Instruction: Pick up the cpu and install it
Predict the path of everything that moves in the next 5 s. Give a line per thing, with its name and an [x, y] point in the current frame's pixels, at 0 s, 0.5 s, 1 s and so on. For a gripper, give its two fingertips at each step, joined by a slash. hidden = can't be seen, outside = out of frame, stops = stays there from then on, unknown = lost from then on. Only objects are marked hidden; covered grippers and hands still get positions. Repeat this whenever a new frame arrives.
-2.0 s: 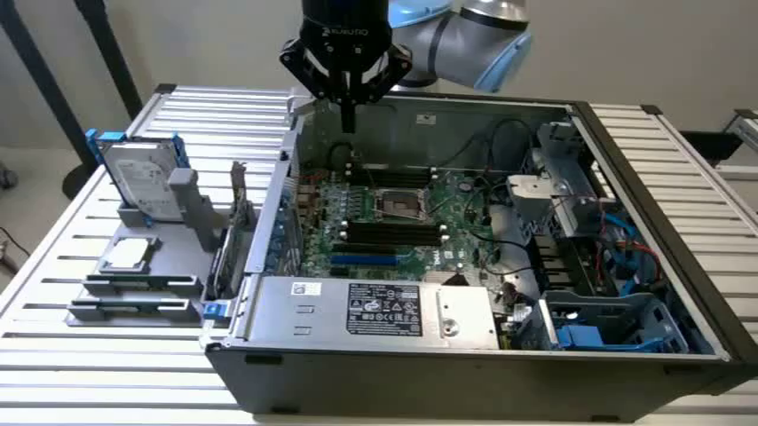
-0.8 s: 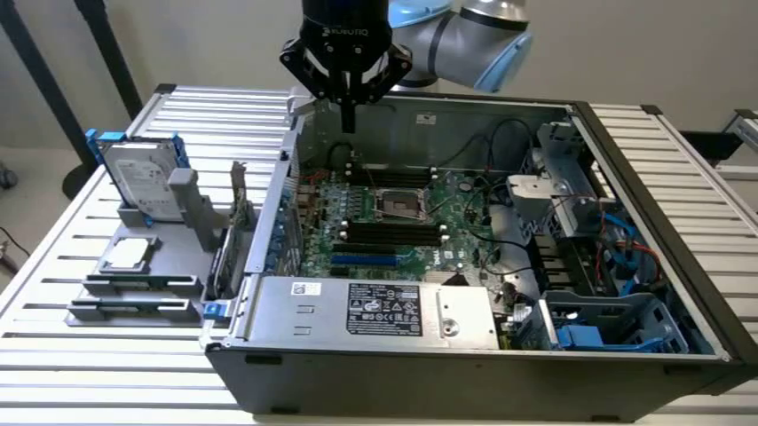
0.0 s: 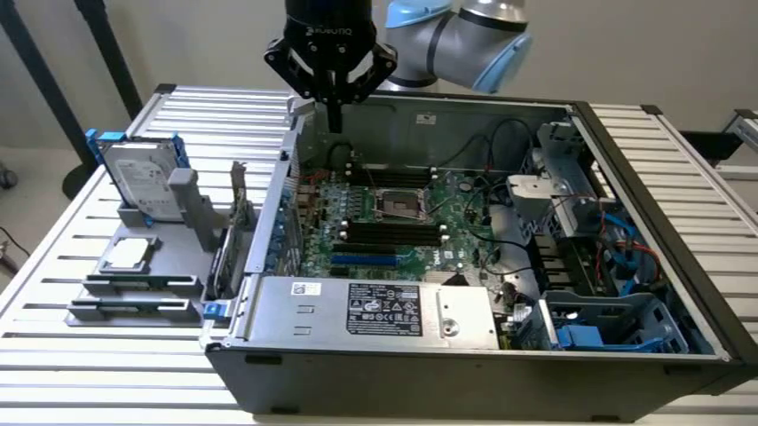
gripper: [336, 129]/[335, 129] [316, 129]/[315, 129] [295, 128]/[295, 128] [275, 128]/[274, 128] [254, 128]/[254, 128] [234, 128]/[233, 128] [213, 128]/[213, 128] [192, 128]/[192, 128] [171, 128]/[171, 128] [154, 129]/[153, 129] [142, 132]/[141, 132]

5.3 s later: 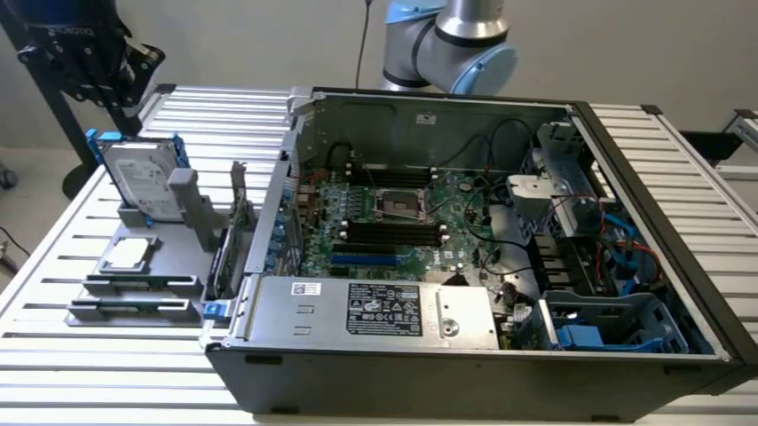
gripper: [135, 134]/[134, 134] [125, 137]/[124, 137] [114, 140]/[114, 140] [104, 143]/[103, 143] [94, 145]/[94, 145] [86, 149]/[85, 149] [83, 153]/[82, 153] stops

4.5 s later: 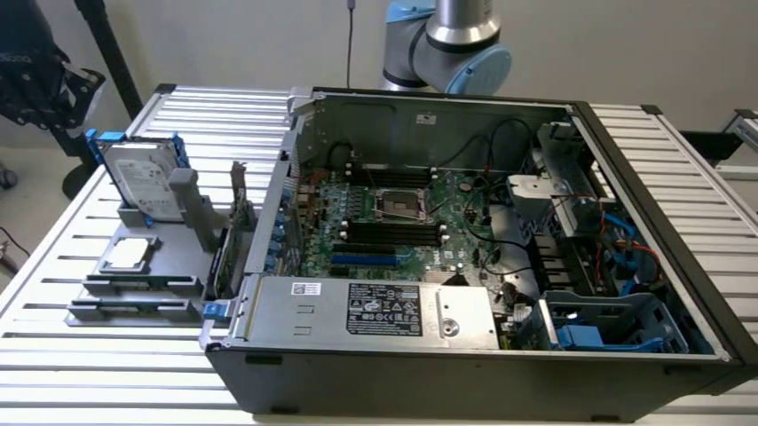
gripper: [82, 154]/[81, 154] [85, 154]/[78, 154] [96, 155]/[67, 155] [106, 159]/[62, 159] [112, 165]/[63, 164] [115, 171]/[67, 171] [119, 176]/[71, 176] [122, 182]/[75, 182] [125, 188]/[79, 188] [128, 193]/[82, 193] [131, 198]/[86, 198]

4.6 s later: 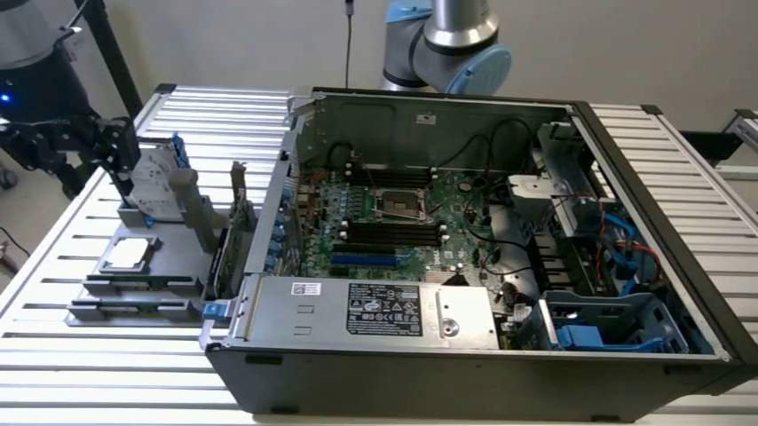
gripper: [128, 194]/[83, 194] [131, 199]/[86, 200] [133, 206]/[88, 207] [134, 213]/[89, 214] [136, 218]/[91, 220] [136, 223]/[93, 225] [138, 228]/[95, 229] [140, 232]/[98, 234] [143, 237]/[101, 238] [145, 241]/[103, 243] [146, 244]/[105, 246]

